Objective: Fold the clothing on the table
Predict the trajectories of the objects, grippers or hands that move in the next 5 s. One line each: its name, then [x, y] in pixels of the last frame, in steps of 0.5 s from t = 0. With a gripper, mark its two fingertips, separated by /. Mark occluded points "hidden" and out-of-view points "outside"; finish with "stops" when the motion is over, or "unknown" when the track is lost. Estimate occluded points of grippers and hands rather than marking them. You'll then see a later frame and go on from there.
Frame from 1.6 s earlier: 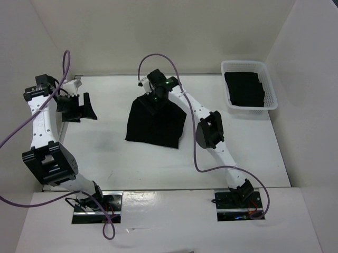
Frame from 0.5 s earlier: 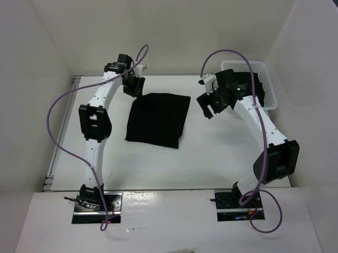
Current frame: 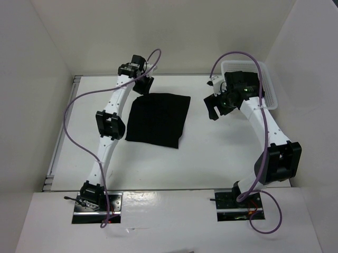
robot's left gripper: [142, 94]/[148, 96] [141, 99]/[146, 101] [145, 100]/[150, 103] [144, 92]/[152, 95] [144, 91]/[151, 94] [145, 95]/[150, 97] [152, 101]/[154, 102] [134, 80]/[137, 81] [140, 84]/[148, 88] [149, 98]/[155, 103] [147, 96]/[152, 100]
robot's right gripper: [210, 117]/[222, 110] [209, 118]/[221, 111] [208, 119]/[220, 112] [208, 119]/[219, 113] [207, 120]/[218, 113] [206, 120]/[218, 113] stops

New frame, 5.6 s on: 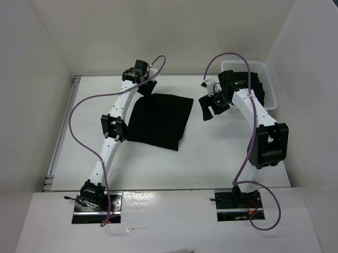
black cloth garment: [160, 121] [160, 121] [160, 121] [158, 117] [153, 113] stops
robot's left gripper: [145, 94]/[150, 97] [145, 97]/[150, 100] [149, 99]/[149, 99] [146, 90]/[146, 90] [129, 82]/[141, 88] [121, 88]/[135, 91] [125, 92]/[138, 95] [112, 89]/[126, 91] [100, 87]/[115, 88] [61, 101]/[77, 96] [66, 113]/[82, 109]
robot's right gripper: [204, 119]/[215, 113] [204, 120]/[215, 114] [204, 120]/[215, 114] [204, 120]/[215, 114] [204, 120]/[215, 114] [200, 114]/[210, 109] [182, 99]/[191, 95] [177, 102]/[185, 99] [159, 110]/[169, 103] [153, 111]/[163, 103] [155, 115]/[165, 106]

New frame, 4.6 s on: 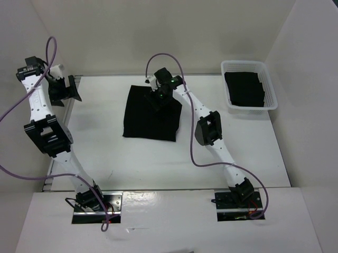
black cloth garment: [153, 113] [153, 113] [150, 121] [154, 137] [158, 143] stops
robot's left gripper: [65, 105]/[80, 100] [66, 115]/[82, 111] [62, 119]/[80, 115] [62, 119]/[80, 116] [67, 118]/[85, 116] [105, 122]/[119, 122] [118, 119]/[130, 119] [125, 115]/[137, 117] [129, 114]/[138, 115] [131, 115]/[137, 115] [132, 115]/[136, 116]
robot's right gripper: [154, 111]/[165, 103] [154, 116]/[164, 107] [150, 126]/[160, 116] [156, 152]/[162, 137] [163, 146]/[170, 131] [184, 122]/[194, 113] [189, 120]/[198, 115] [190, 121]/[199, 117] [188, 119]/[197, 115] [184, 118]/[193, 115] [183, 116]/[191, 113]

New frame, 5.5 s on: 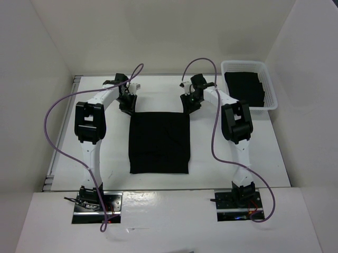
black cloth garment: [160, 143] [160, 143] [161, 135] [162, 128] [162, 131] [161, 134] [163, 139] [166, 143] [168, 148] stops
robot's left gripper: [133, 116]/[135, 116] [134, 116]/[135, 116] [137, 106]/[137, 106] [132, 101]/[132, 101] [129, 102]/[129, 102] [128, 119]/[128, 119] [126, 126]/[126, 126] [124, 133]/[126, 137] [122, 135]/[123, 137] [97, 115]/[101, 117] [79, 117]/[99, 121]
robot's right gripper: [184, 115]/[188, 113] [186, 115]/[186, 115] [186, 105]/[186, 105] [186, 95]/[186, 95] [190, 97]/[190, 97] [190, 107]/[190, 107] [189, 119]/[189, 119] [189, 128]/[189, 128] [192, 157]/[193, 154] [194, 162]/[196, 150] [170, 155]/[172, 143]

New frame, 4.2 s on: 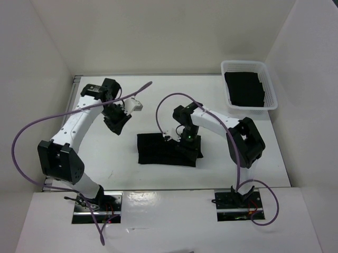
robot's left gripper: [118, 132]/[120, 134] [88, 110]/[97, 115] [79, 119]/[99, 123] [77, 120]/[98, 123] [79, 123]/[98, 125] [79, 124]/[99, 127] [80, 124]/[100, 127] [80, 125]/[100, 127] [81, 124]/[100, 127] [79, 125]/[99, 128] [77, 126]/[97, 128]
robot's right gripper: [194, 161]/[196, 154] [188, 158]/[190, 145] [168, 157]/[171, 146] [162, 152]/[164, 141] [161, 154]/[163, 143] [162, 157]/[163, 147] [161, 175]/[161, 164] [164, 176]/[162, 164] [174, 157]/[180, 145] [169, 156]/[177, 144] [167, 158]/[176, 145]

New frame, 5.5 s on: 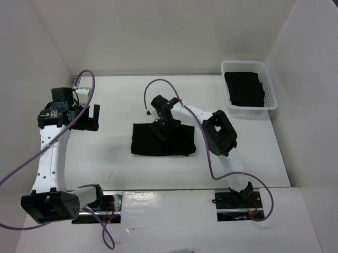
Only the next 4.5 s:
black cloth garment: [163, 140] [161, 132] [159, 124] [158, 120] [158, 120] [158, 120] [158, 120] [158, 120] [158, 120] [154, 120]
robot's left gripper: [78, 124]/[98, 126] [79, 121]/[98, 123] [79, 121]/[98, 123] [84, 119]/[102, 122] [91, 118]/[107, 120] [104, 120]/[118, 121] [118, 123]/[130, 123] [122, 121]/[133, 122] [126, 123]/[136, 124] [126, 124]/[135, 125]
robot's right gripper: [164, 142]/[174, 131] [164, 127]/[173, 116] [155, 120]/[163, 109] [159, 111]/[167, 99] [184, 136]/[194, 128] [186, 128]/[196, 123] [185, 129]/[194, 126] [183, 125]/[191, 124] [181, 126]/[187, 125] [176, 128]/[181, 127]

